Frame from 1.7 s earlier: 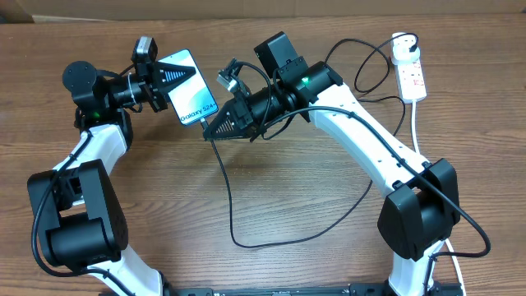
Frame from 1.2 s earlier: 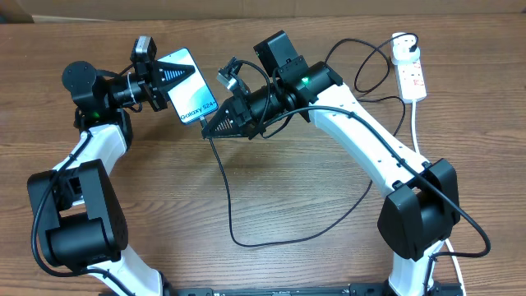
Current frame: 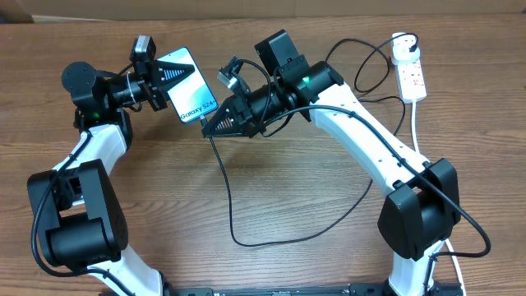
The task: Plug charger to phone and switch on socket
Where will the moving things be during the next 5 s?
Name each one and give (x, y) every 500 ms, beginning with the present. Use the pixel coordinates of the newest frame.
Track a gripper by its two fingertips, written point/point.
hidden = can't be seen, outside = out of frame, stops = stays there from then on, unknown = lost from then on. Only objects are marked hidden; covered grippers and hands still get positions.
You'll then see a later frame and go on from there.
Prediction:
robot's right gripper: (207, 133)/(207, 133) (212, 126)/(212, 126) (215, 122)/(215, 122) (211, 140)/(211, 140) stops

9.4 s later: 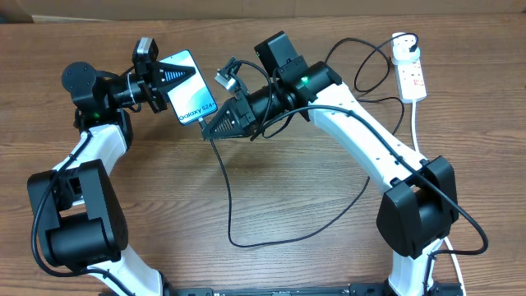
black charger cable plug: (203, 124) (204, 124) (203, 123) (202, 121) (201, 120) (202, 119) (203, 117) (202, 116) (205, 126) (206, 132) (207, 136)
robot's right gripper: (207, 136)/(207, 136) (208, 136)/(208, 136) (208, 136)/(208, 136) (208, 136)/(208, 136) (205, 132)/(205, 132) (207, 130)/(207, 130) (208, 129)/(208, 129) (204, 124)/(204, 124) (208, 115)/(217, 121) (232, 96)/(243, 106) (262, 107)/(287, 115)

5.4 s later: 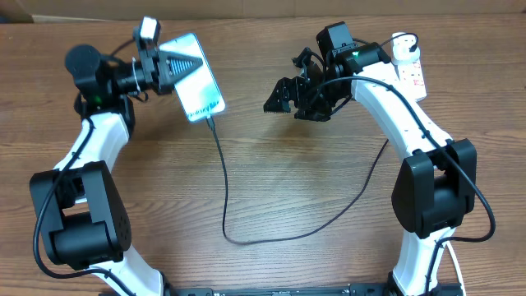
blue-screen smartphone: (192, 78) (202, 72) (213, 100) (221, 122) (226, 123) (231, 121) (236, 122) stops
black charger cable plug: (210, 123) (228, 107) (227, 139) (226, 159) (229, 158) (234, 155) stops
robot's left gripper: (201, 59)/(201, 59) (203, 53)/(203, 53) (218, 94)/(218, 94) (227, 117)/(227, 117) (218, 111)/(225, 110) (214, 114)/(222, 113) (212, 115)/(218, 114) (192, 74)/(192, 74) (131, 30)/(137, 28) (91, 35)/(134, 15) (91, 36)/(135, 16)
robot's right gripper: (267, 110)/(295, 116) (269, 112)/(299, 119) (270, 114)/(301, 121) (271, 114)/(301, 121) (271, 114)/(302, 121) (271, 115)/(302, 122) (271, 115)/(303, 122) (282, 115)/(295, 118) (325, 68)/(325, 68) (436, 47)/(436, 47) (430, 44)/(457, 62)

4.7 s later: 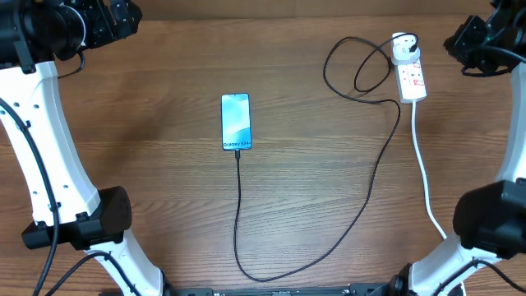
robot's right gripper: (447, 44)/(447, 44) (430, 45)/(463, 65) (433, 59)/(461, 83) (434, 61)/(457, 89) (421, 61)/(444, 87) (419, 64)/(443, 89) (420, 65)/(444, 90) (419, 66)/(442, 90) (418, 66)/(442, 89) (415, 66)/(441, 90) (411, 75)/(438, 98)

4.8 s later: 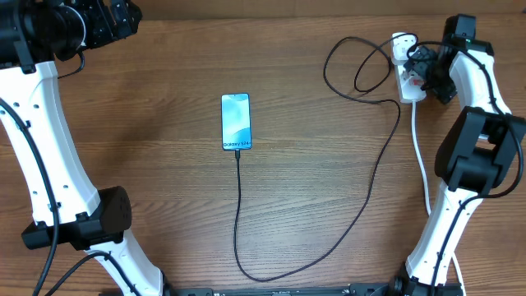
robot's left gripper: (91, 36)/(135, 16) (91, 36)/(135, 16) (91, 36)/(135, 16) (91, 36)/(135, 16) (91, 36)/(135, 16) (91, 36)/(135, 16) (91, 36)/(135, 16) (91, 36)/(135, 16) (91, 36)/(135, 16) (78, 60)/(125, 40) (101, 80)/(155, 84)
robot's right gripper: (410, 70)/(437, 93) (431, 63)/(458, 86) (470, 72)/(511, 105) (498, 179)/outside (459, 194)/outside (393, 144)/(448, 133) (373, 164)/(419, 157) (368, 169)/(411, 162) stops

